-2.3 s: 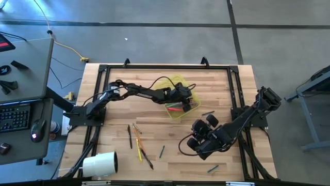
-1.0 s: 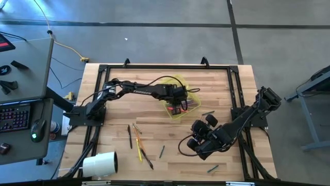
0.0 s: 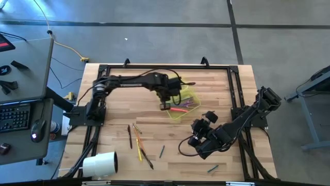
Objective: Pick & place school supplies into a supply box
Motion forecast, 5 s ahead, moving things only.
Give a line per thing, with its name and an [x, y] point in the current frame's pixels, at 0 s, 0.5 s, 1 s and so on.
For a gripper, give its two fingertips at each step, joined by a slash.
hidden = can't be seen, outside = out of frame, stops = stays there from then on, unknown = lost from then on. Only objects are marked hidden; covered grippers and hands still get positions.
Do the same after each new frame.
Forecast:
gray crayon: [208, 113] [208, 113] hidden hidden [208, 113] [208, 113] hidden hidden [200, 112] [174, 105] [171, 104]
robot's left gripper: [168, 97]/[168, 99] [152, 101]/[153, 102] [154, 104]/[154, 106] [155, 98]/[155, 99] stops
robot's right gripper: [192, 124]/[193, 121] [191, 125]/[193, 122] [190, 119]/[191, 116] [207, 111]/[208, 108] [205, 115]/[206, 112] [204, 111]/[205, 108] [204, 115]/[205, 111] [205, 116]/[206, 112] [196, 114]/[196, 114] [181, 106]/[181, 106] [177, 105]/[177, 103]

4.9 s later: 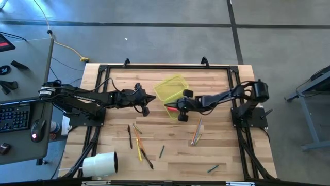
light blue pen: [198, 133] [198, 133] hidden hidden hidden hidden [180, 101] stops
orange pencil: [196, 130] [196, 130] hidden hidden hidden hidden [187, 125] stops
robot's right gripper: [177, 105]/[177, 104] [178, 113]/[178, 109] [194, 127]/[193, 123] [200, 133]/[198, 130] [197, 133]/[197, 133] [182, 112]/[182, 112] [182, 102]/[182, 102] [180, 104]/[179, 101] [185, 122]/[184, 119] [200, 141]/[198, 138] [199, 144]/[198, 141]

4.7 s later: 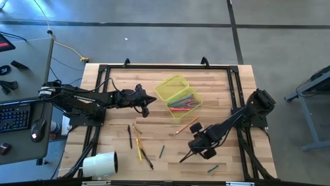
orange pencil: [187, 125] [187, 125] [187, 125] [187, 125] [187, 125] [187, 125] [187, 125] [187, 125] [186, 124] [185, 119] [180, 101]
robot's right gripper: [199, 144]/[197, 141] [200, 142]/[199, 139] [191, 139]/[191, 139] [178, 106]/[178, 106] [179, 104]/[178, 101] [177, 129]/[175, 125] [182, 130]/[181, 127] [186, 129]/[184, 126] [182, 129]/[181, 128] [178, 121]/[178, 121] [177, 103]/[177, 103]

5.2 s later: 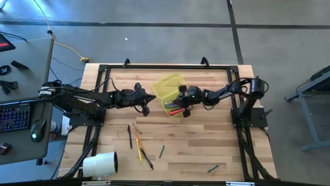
robot's left gripper: [156, 96]/[156, 97] [156, 96]/[156, 98] [156, 98]/[157, 99] [156, 98]/[157, 99] [156, 105]/[156, 106] [147, 114]/[147, 115] [144, 116]/[143, 120] [141, 128]/[138, 133] [140, 129]/[138, 132] [141, 129]/[141, 130] [161, 117]/[161, 118]
robot's right gripper: [172, 103]/[172, 103] [167, 102]/[167, 100] [171, 118]/[170, 117] [196, 147]/[195, 145] [191, 146]/[190, 145] [188, 139]/[187, 138] stops

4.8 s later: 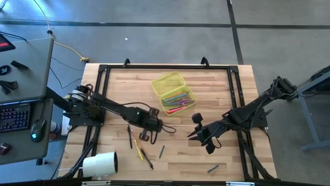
teal crayon: [212, 168] [212, 168] [212, 168] [212, 168] [212, 168] [212, 168] [212, 168] [212, 169] [205, 160] [191, 136] [178, 112]
robot's left gripper: [155, 124]/[155, 125] [159, 115]/[158, 117] [164, 117]/[162, 123] [164, 118]/[162, 124] [164, 117]/[162, 123] [164, 114]/[163, 120] [164, 114]/[163, 120] [164, 113]/[163, 120] [164, 114]/[164, 120] [169, 113]/[168, 120] [168, 115]/[167, 122]
robot's right gripper: [189, 139]/[188, 138] [189, 139]/[188, 138] [188, 139]/[188, 137] [184, 137]/[184, 135] [193, 159]/[191, 156] [210, 169]/[207, 167] [212, 175]/[210, 172] [208, 172]/[207, 169] [204, 168]/[203, 168] [183, 131]/[183, 131] [176, 107]/[176, 107]

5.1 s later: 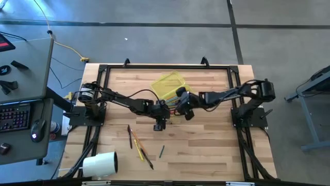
olive green crayon: [168, 119] [168, 119] [168, 119] [168, 119] [168, 119] [169, 120] [172, 120] [178, 118] [176, 109] [175, 105] [174, 104]
robot's left gripper: [168, 115]/[167, 122] [167, 116]/[167, 122] [158, 116]/[158, 122] [159, 116]/[160, 122] [159, 116]/[160, 122] [159, 116]/[160, 122] [159, 116]/[160, 122] [159, 116]/[159, 122] [157, 118]/[158, 125] [158, 118]/[158, 124] [149, 120]/[150, 126]
robot's right gripper: [175, 104]/[175, 104] [172, 105]/[171, 103] [169, 122]/[169, 118] [168, 125]/[169, 122] [169, 123]/[171, 120] [171, 120]/[173, 117] [174, 125]/[174, 124] [183, 110]/[183, 110] [183, 104]/[183, 103] [179, 105]/[179, 101] [175, 124]/[173, 121]

